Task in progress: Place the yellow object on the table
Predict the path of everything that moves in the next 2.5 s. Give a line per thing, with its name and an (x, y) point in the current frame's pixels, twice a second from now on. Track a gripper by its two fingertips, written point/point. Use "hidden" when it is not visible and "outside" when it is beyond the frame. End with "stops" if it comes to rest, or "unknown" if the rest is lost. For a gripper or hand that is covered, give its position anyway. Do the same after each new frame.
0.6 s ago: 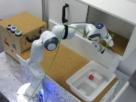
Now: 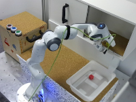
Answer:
yellow block: (107, 45) (105, 43) (96, 41) (85, 41) (77, 47) (73, 53)
gripper: (110, 43)/(108, 42) (107, 42)/(105, 40) (99, 40)/(96, 38) (87, 40)/(85, 39) (79, 46)/(77, 44) (75, 52)/(73, 51)

